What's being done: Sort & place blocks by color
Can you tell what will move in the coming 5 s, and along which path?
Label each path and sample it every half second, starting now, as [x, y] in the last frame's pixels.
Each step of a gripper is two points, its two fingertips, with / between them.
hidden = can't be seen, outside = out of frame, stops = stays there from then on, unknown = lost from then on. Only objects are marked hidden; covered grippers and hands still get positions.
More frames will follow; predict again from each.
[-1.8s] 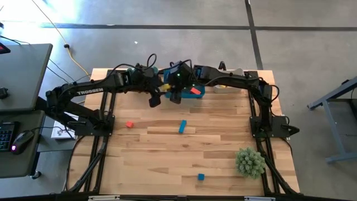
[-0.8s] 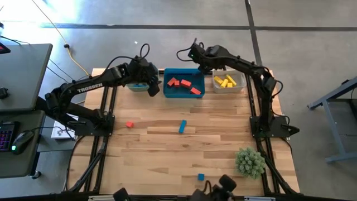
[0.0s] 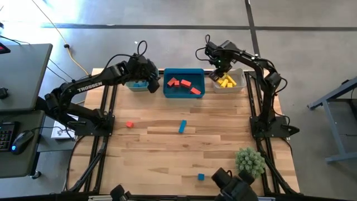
robot's left gripper: [156, 71]/[160, 78] [156, 68]/[161, 74] [155, 68]/[160, 74] [153, 79]/[157, 85] [158, 92]/[160, 100] [160, 101]/[162, 109] [160, 105]/[163, 112] [160, 109]/[163, 116] [160, 110]/[163, 118] [160, 110]/[163, 117] [160, 106]/[163, 113]
robot's right gripper: [222, 76]/[224, 74] [223, 76]/[228, 72] [215, 86]/[220, 83] [206, 101]/[211, 97] [205, 130]/[209, 123] [202, 152]/[205, 144] [202, 169]/[203, 159] [202, 177]/[202, 167] [201, 182]/[200, 173] [201, 180]/[201, 175] [195, 169]/[195, 165]

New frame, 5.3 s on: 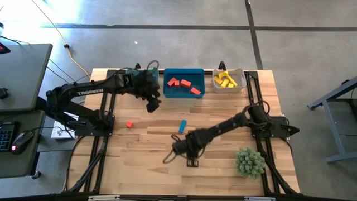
blue cube: hidden hidden hidden [176, 81] [173, 83] [171, 86] [171, 86] [170, 87] [170, 87] [170, 86] hidden
robot's left gripper: [158, 96]/[161, 103] [157, 86]/[159, 93] [161, 78]/[163, 85] [164, 74]/[167, 80] [168, 78]/[169, 85] [170, 82]/[171, 89] [169, 86]/[170, 93] [170, 86]/[170, 91] [170, 87]/[170, 90] [167, 84]/[168, 87] [145, 75]/[147, 78]
robot's right gripper: [191, 155]/[191, 151] [183, 127]/[183, 124] [178, 100]/[179, 97] [177, 84]/[177, 81] [175, 82]/[174, 79] [172, 88]/[172, 85] [171, 90]/[171, 87] [171, 91]/[171, 88] [171, 91]/[171, 88] [171, 88]/[172, 81] [175, 79]/[176, 72]

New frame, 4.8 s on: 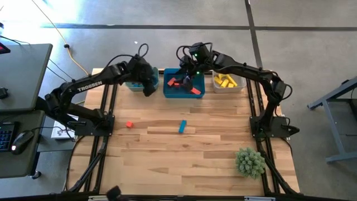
robot's left gripper: [154, 79]/[155, 82] [142, 76]/[144, 78] [140, 78]/[144, 81] [135, 89]/[141, 92] [130, 105]/[136, 107] [125, 116]/[131, 118] [125, 121]/[131, 123] [126, 121]/[132, 123] [126, 121]/[131, 124] stops
robot's right gripper: [174, 82]/[174, 75] [176, 77]/[177, 70] [178, 74]/[179, 66] [179, 73]/[180, 66] [178, 77]/[179, 70] [174, 85]/[175, 77] [173, 91]/[173, 83] stops

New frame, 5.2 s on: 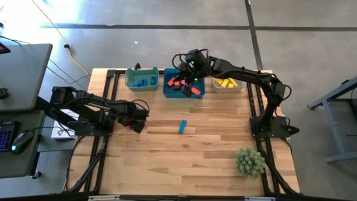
red cube: [129, 125] hidden [164, 86] [168, 84] [173, 82] [172, 83] [169, 86] stops
robot's left gripper: [126, 124]/[131, 127] [137, 122]/[139, 123] [162, 97]/[164, 98] [168, 77]/[170, 79] [171, 82]/[173, 84] [169, 82]/[172, 85] [167, 78]/[171, 81] [158, 87]/[161, 91] [156, 98]/[158, 103] stops
robot's right gripper: [172, 89]/[173, 82] [172, 87]/[173, 79] [174, 75]/[175, 68] [177, 69]/[179, 62] [178, 66]/[181, 59] [179, 70]/[181, 63] [181, 86]/[181, 78] [182, 106]/[178, 98] [183, 122]/[177, 115] [186, 124]/[180, 118] [186, 125]/[180, 119]

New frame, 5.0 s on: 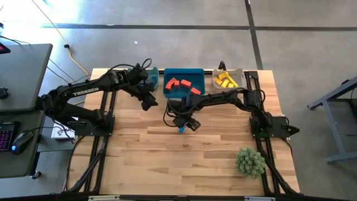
long blue block: [182, 126] [182, 125] [181, 124] hidden hidden [162, 73] [159, 73] [159, 73] [159, 73] hidden hidden
robot's left gripper: [155, 100]/[158, 105] [155, 99]/[157, 104] [154, 96]/[157, 101] [151, 87]/[155, 90] [150, 79]/[155, 81] [155, 74]/[159, 75] [156, 71]/[161, 71] [157, 70]/[160, 70] [160, 71]/[160, 71] [144, 75]/[145, 75] [143, 76]/[145, 77]
robot's right gripper: [186, 125]/[180, 119] [187, 127]/[181, 122] [184, 125]/[183, 123] [182, 110]/[180, 108] [169, 84]/[169, 82] [169, 72]/[169, 69] [163, 71]/[163, 68] [161, 72]/[161, 69] [161, 72]/[161, 68] [163, 71]/[164, 65] [161, 76]/[162, 71]

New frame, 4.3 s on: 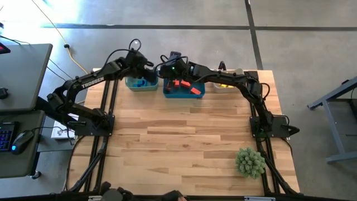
robot's left gripper: [152, 73]/[153, 73] [142, 75]/[144, 76] [143, 77]/[148, 79] [151, 85]/[153, 89] [147, 102]/[148, 107] [144, 111]/[144, 116] [141, 114]/[140, 119] stops
robot's right gripper: [163, 70]/[164, 64] [161, 75]/[162, 69] [161, 81]/[163, 76] [161, 96]/[163, 90] [166, 99]/[168, 93] [168, 98]/[171, 92] [179, 104]/[181, 99] [204, 101]/[206, 97] [218, 104]/[220, 100] [221, 108]/[222, 104] [221, 110]/[222, 106]

